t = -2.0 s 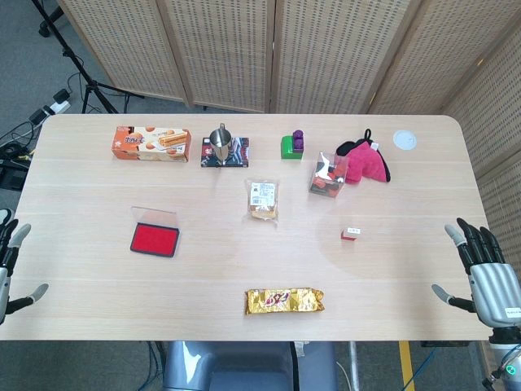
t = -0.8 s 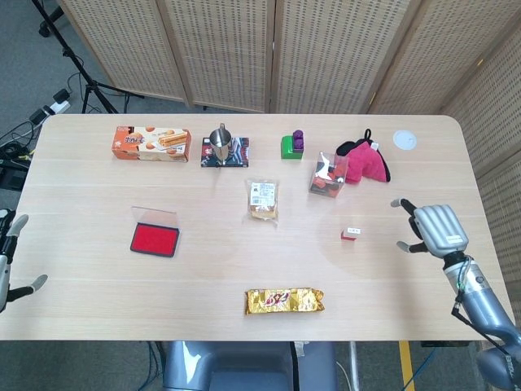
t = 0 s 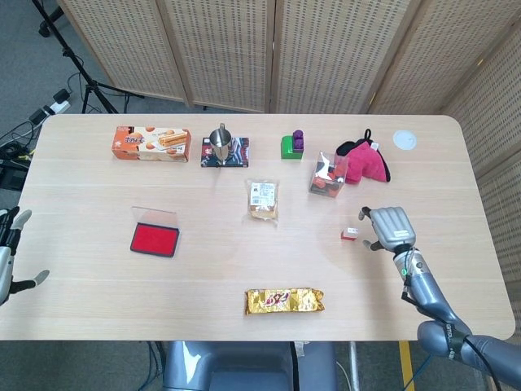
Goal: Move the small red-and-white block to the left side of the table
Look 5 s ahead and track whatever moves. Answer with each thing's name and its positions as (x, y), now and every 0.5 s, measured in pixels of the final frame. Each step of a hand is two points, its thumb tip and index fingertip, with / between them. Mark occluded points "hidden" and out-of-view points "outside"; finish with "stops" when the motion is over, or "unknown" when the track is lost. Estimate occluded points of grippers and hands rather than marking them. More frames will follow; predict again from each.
small red-and-white block: (350, 234) (350, 234) (350, 234) (342, 235) (312, 237) (271, 251) (269, 253) (263, 255) stops
right hand: (364, 242)/(361, 218) (357, 243)/(353, 222) (354, 241)/(350, 228) (346, 238)/(344, 229) (316, 241)/(313, 231) (274, 254)/(269, 245) (272, 257)/(267, 247) (267, 260)/(261, 249) (266, 262)/(259, 250) (267, 262)/(257, 246) (282, 259)/(268, 235)

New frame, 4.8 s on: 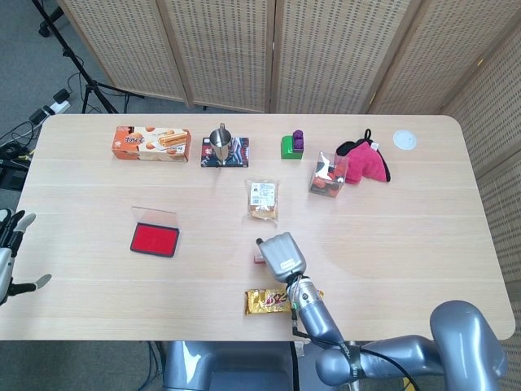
left hand: (50, 275)/(34, 215) (53, 277)/(38, 217) (81, 277)/(80, 215) (129, 272)/(142, 211) (189, 265)/(206, 215) (225, 262)/(238, 226) (245, 262)/(252, 234) (256, 264)/(261, 243) (257, 264)/(261, 245) (258, 264)/(262, 248) (259, 263)/(261, 251)
right hand: (270, 263)/(259, 243) (306, 252)/(287, 219) (386, 263)/(388, 214) (426, 269)/(441, 211) (431, 269)/(450, 210) (430, 270)/(448, 210) (427, 271)/(443, 211) stops

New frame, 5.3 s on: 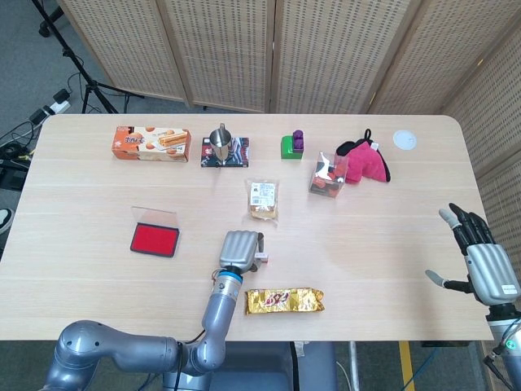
small red-and-white block: (261, 257) (259, 254) (232, 245) (167, 231) (143, 234) (145, 236) (143, 236) (142, 235) (141, 235) (137, 234) (116, 232)
left hand: (259, 261)/(260, 251) (256, 259)/(258, 250) (230, 250)/(232, 240) (163, 235)/(165, 225) (138, 239)/(140, 228) (141, 240)/(143, 229) (139, 240)/(141, 230) (138, 239)/(140, 230) (138, 239)/(140, 230) (133, 238)/(134, 228) (111, 236)/(112, 225)
right hand: (427, 271)/(440, 210) (425, 272)/(438, 211) (422, 275)/(433, 214) (417, 278)/(424, 218) (414, 281)/(419, 221) stops

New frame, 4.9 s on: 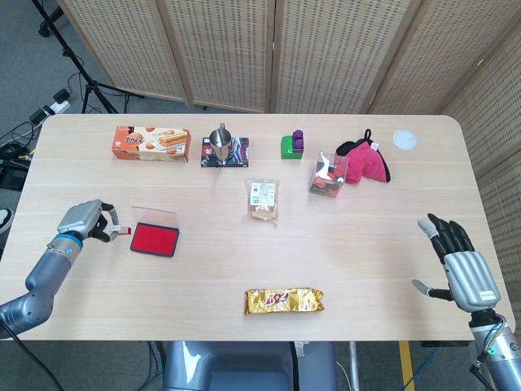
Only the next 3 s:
small red-and-white block: (120, 230) (99, 239) (103, 243) stops
left hand: (115, 234)/(116, 223) (94, 243)/(95, 233) (99, 246)/(100, 236) (101, 245)/(103, 235) (98, 243)/(103, 230) (85, 242)/(88, 217) (62, 241)/(55, 184)

